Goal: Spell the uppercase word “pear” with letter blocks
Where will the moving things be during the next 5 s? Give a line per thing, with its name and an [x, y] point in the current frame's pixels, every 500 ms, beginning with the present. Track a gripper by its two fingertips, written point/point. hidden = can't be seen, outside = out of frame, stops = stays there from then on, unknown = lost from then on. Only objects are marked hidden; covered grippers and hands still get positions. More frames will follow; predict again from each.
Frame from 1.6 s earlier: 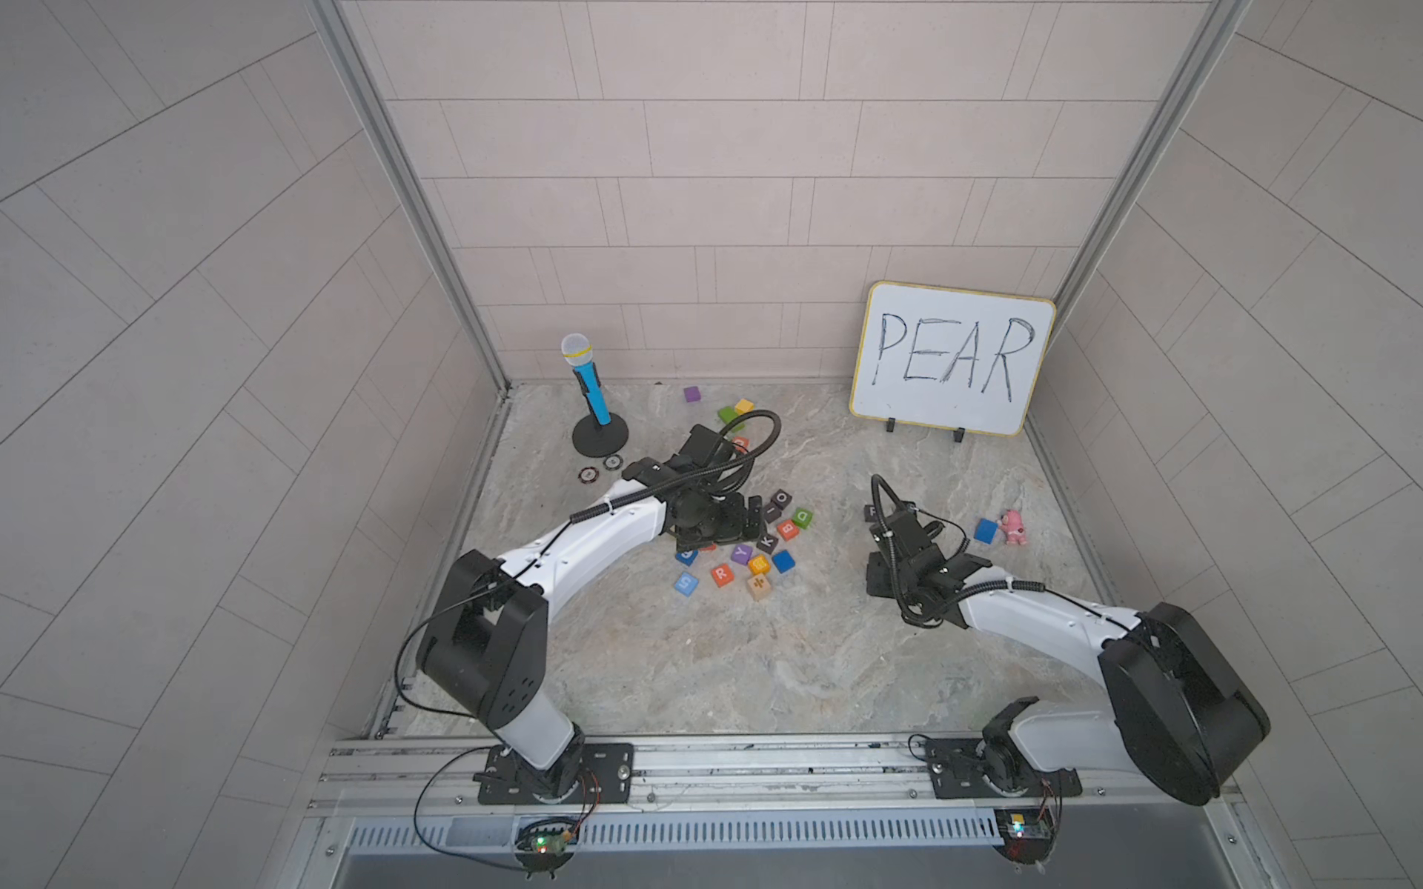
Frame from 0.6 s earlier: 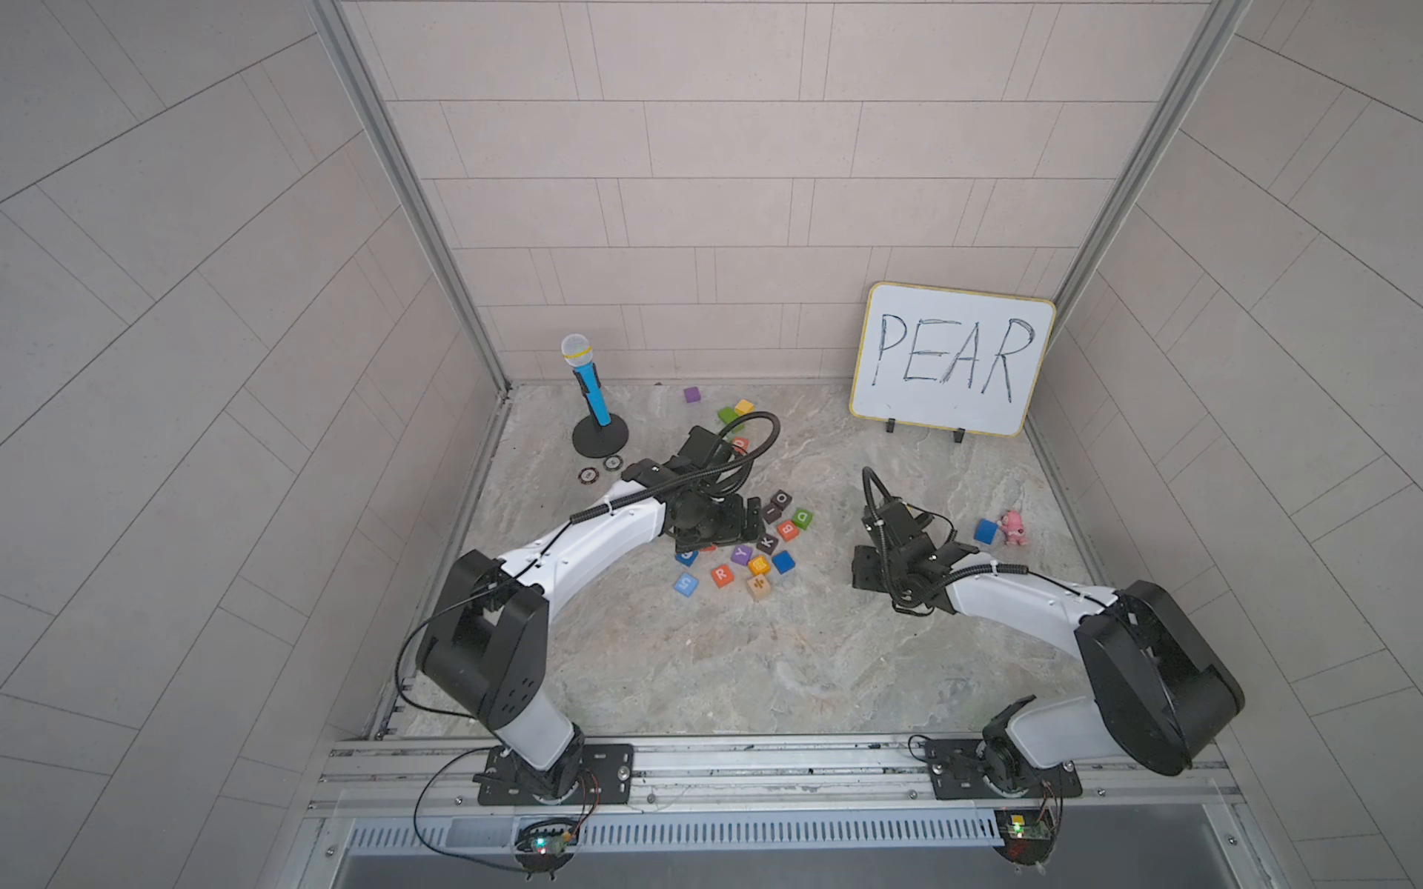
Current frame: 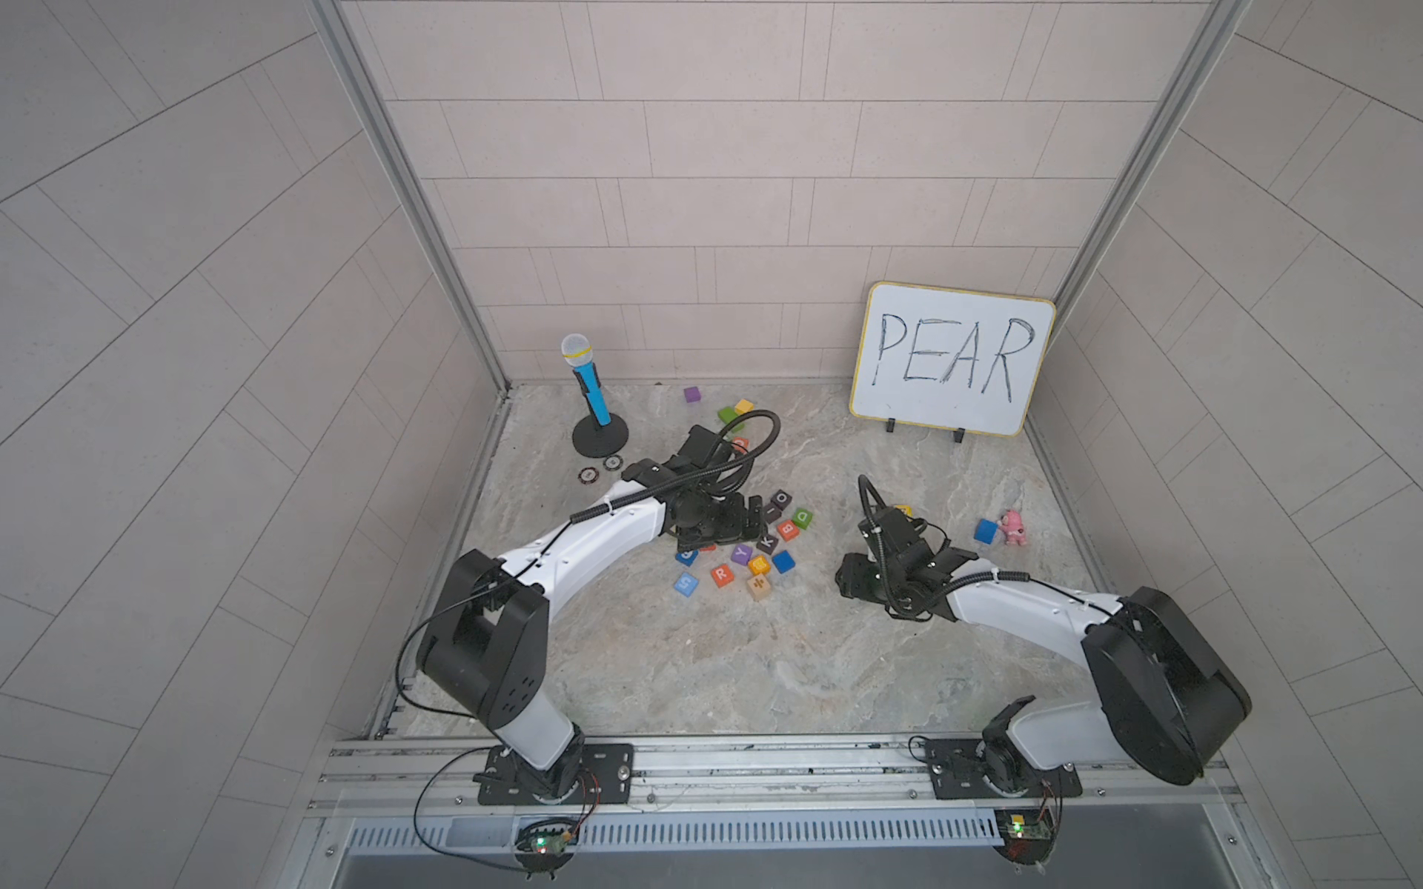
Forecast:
left gripper: [765, 536]/[760, 509] [770, 552]/[770, 529] [776, 569]/[780, 549] [791, 557]/[791, 534] [827, 531]/[818, 509] [862, 533]/[854, 509] stops
right gripper: [843, 591]/[847, 565] [848, 585]/[844, 560] [854, 578]/[840, 556] [870, 559]/[860, 537] [916, 511]/[914, 489] [923, 513]/[921, 493] stops

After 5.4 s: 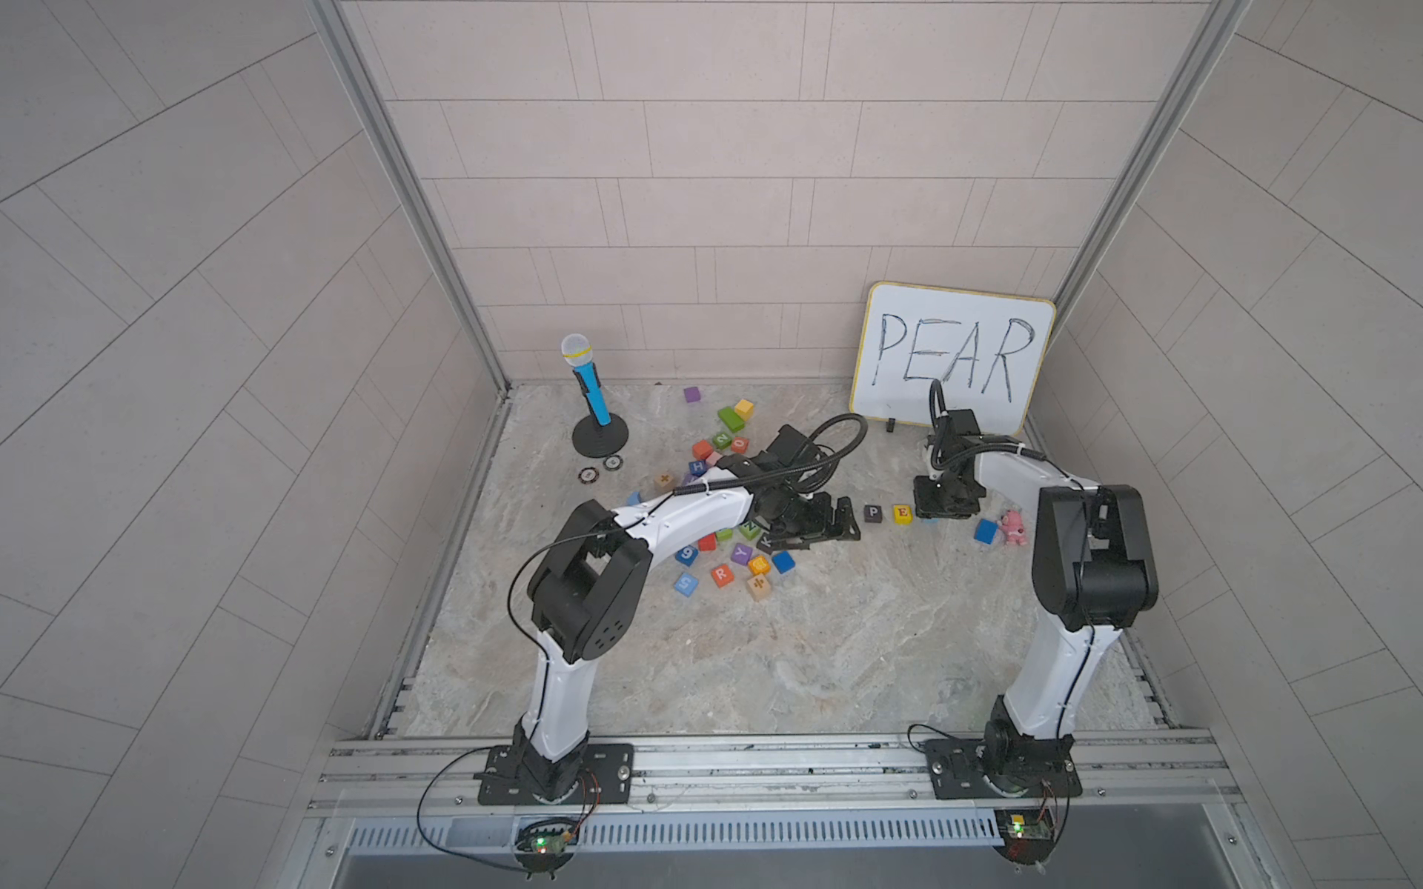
left gripper: [858, 536]/[849, 511] [858, 537]/[849, 513] [842, 529]/[834, 505] [772, 498]/[758, 473] [747, 496]/[736, 471] [745, 493]/[734, 469] [740, 497]/[729, 472] [724, 507]/[713, 480] [694, 512]/[680, 483] [685, 498]/[672, 472] [686, 510]/[674, 485]
right gripper: [925, 520]/[923, 498] [926, 518]/[924, 494] [920, 512]/[918, 487] [872, 518]/[872, 491] [843, 516]/[838, 489] [821, 520]/[812, 493] [815, 522]/[806, 496] [800, 529]/[790, 502] [785, 530]/[772, 506] [777, 511]/[766, 489] [785, 535]/[774, 513]

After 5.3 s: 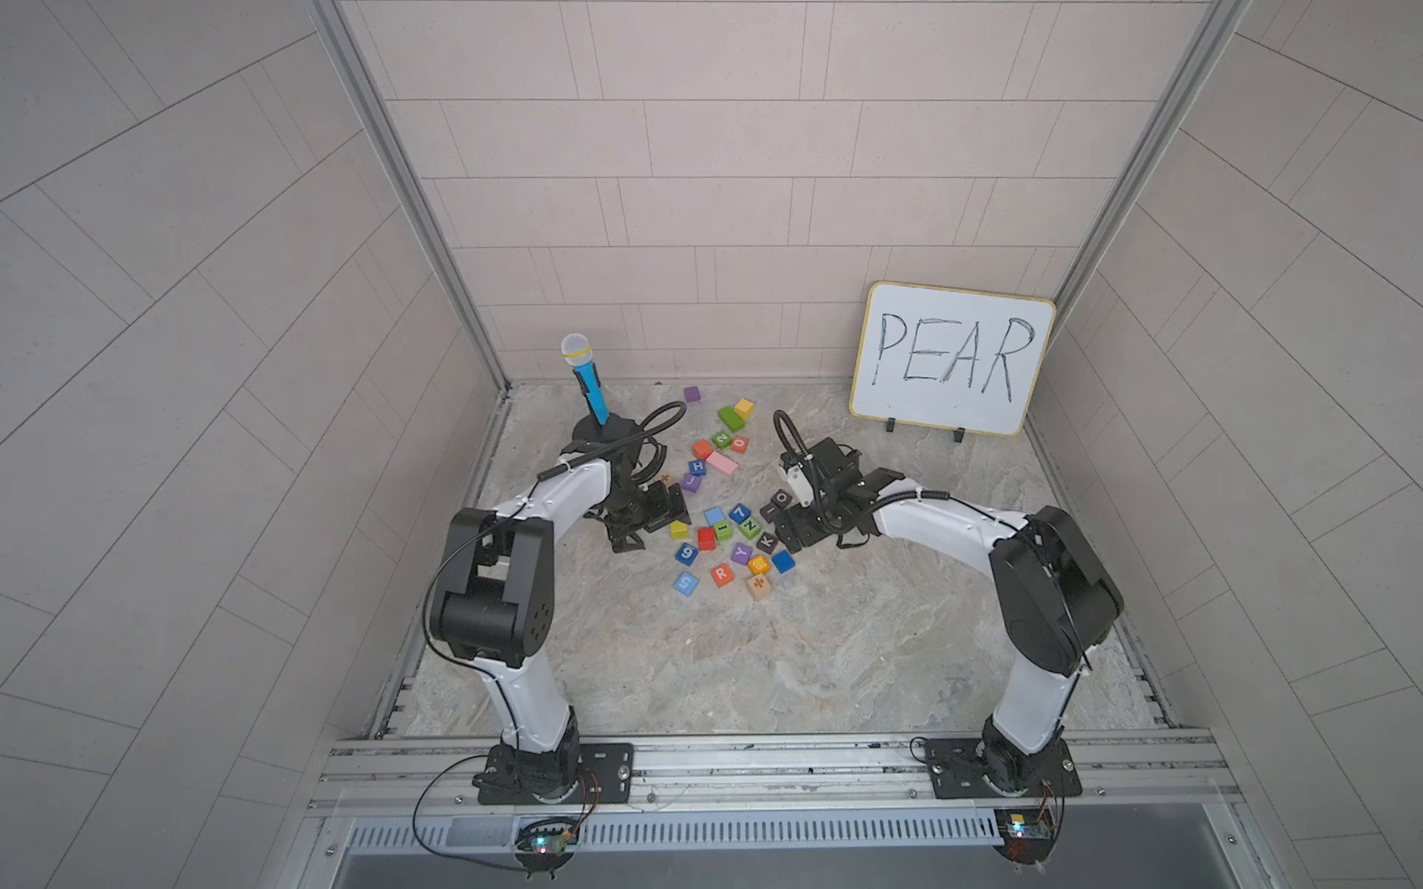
left gripper: [687, 518]/[676, 493] [691, 527]/[678, 501] [691, 527]/[678, 500] [686, 537]/[673, 511] [678, 563]/[659, 537] [679, 565]/[658, 539] [680, 565]/[658, 538] [677, 563]/[656, 536] [703, 545]/[683, 518] [788, 535]/[775, 508] [841, 535]/[830, 509]
right gripper: [789, 549]/[778, 527] [782, 570]/[767, 547] [769, 584]/[752, 561] [760, 581]/[742, 557] [730, 582]/[714, 556] [719, 589]/[704, 565] [718, 593]/[704, 569] [718, 592]/[705, 567] [763, 561]/[751, 538] [854, 530]/[846, 508] [932, 519]/[929, 499]

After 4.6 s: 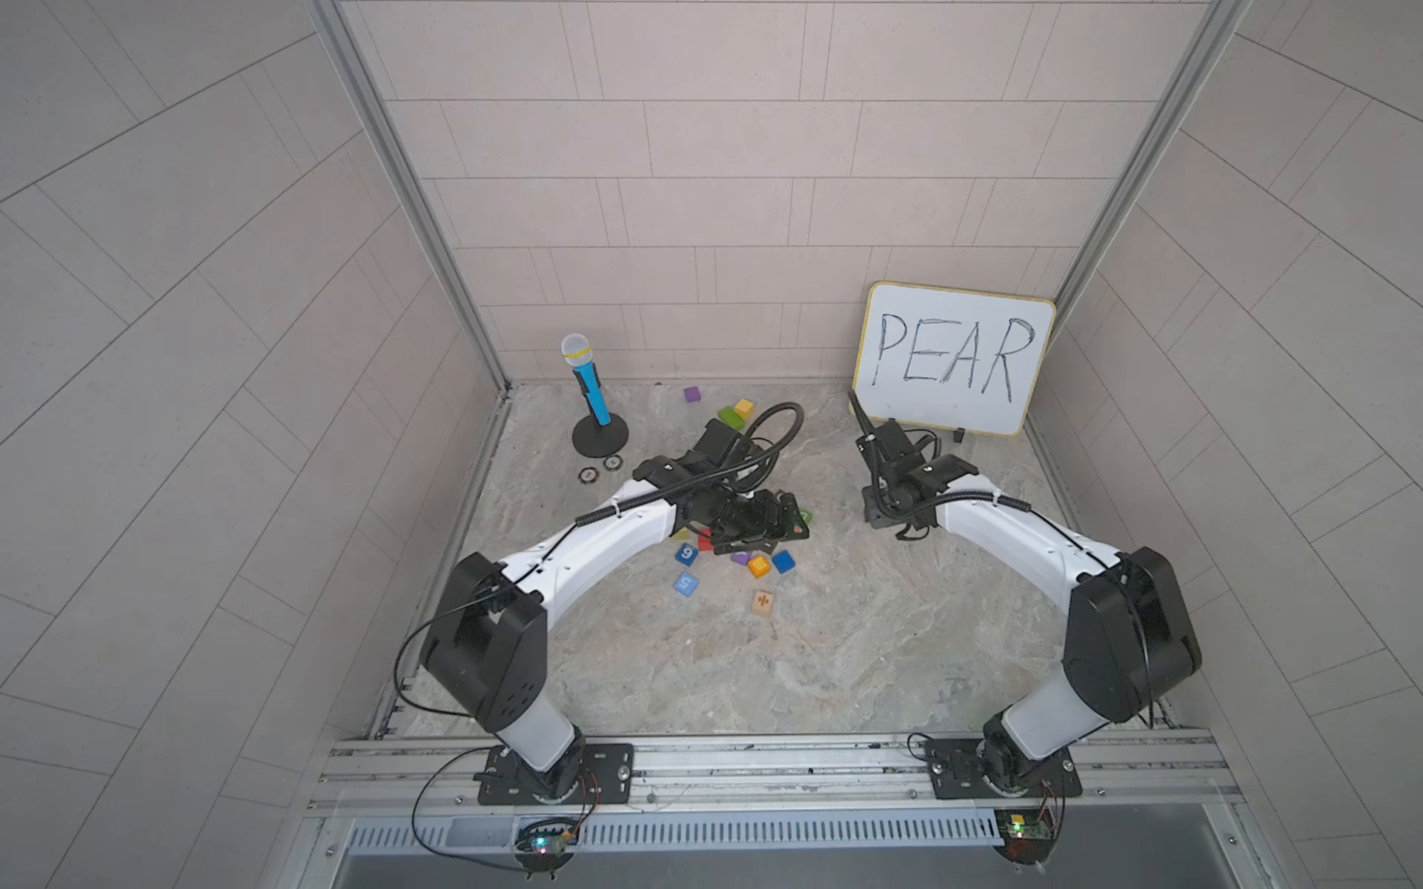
left gripper: [807, 533]/[796, 507] [849, 536]/[838, 509] [851, 532]/[838, 506] [850, 533]/[838, 506] [848, 535]/[837, 508] [849, 536]/[836, 509] [848, 537]/[836, 511] [845, 538]/[834, 509] [802, 509]/[789, 488] [712, 537]/[702, 513] [616, 505]/[584, 503]
right gripper: [874, 525]/[867, 502] [947, 518]/[945, 498] [952, 521]/[950, 501] [952, 521]/[950, 501] [952, 520]/[949, 500] [952, 520]/[949, 500] [952, 518]/[949, 495] [953, 505]/[951, 481] [947, 520]/[946, 492] [941, 568]/[947, 539] [928, 550]/[941, 530]

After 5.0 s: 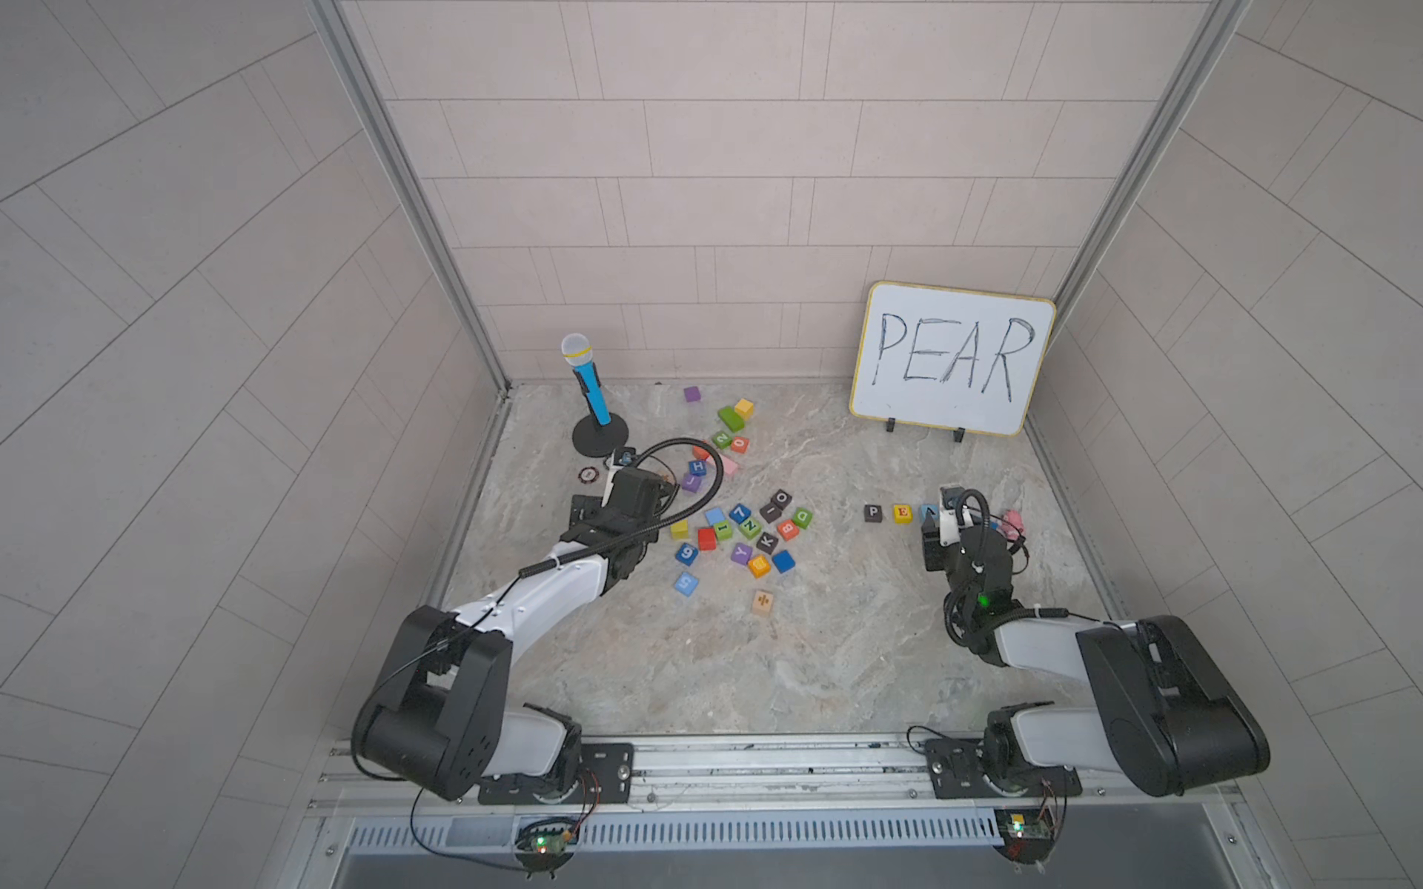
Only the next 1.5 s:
left gripper: [609, 502]/[576, 502] [630, 508]/[557, 511] [618, 498]/[540, 511] [620, 498]/[540, 511]
right gripper: [927, 549]/[940, 529] [911, 524]/[994, 528] [907, 513]/[1001, 520] [907, 509]/[1001, 516]

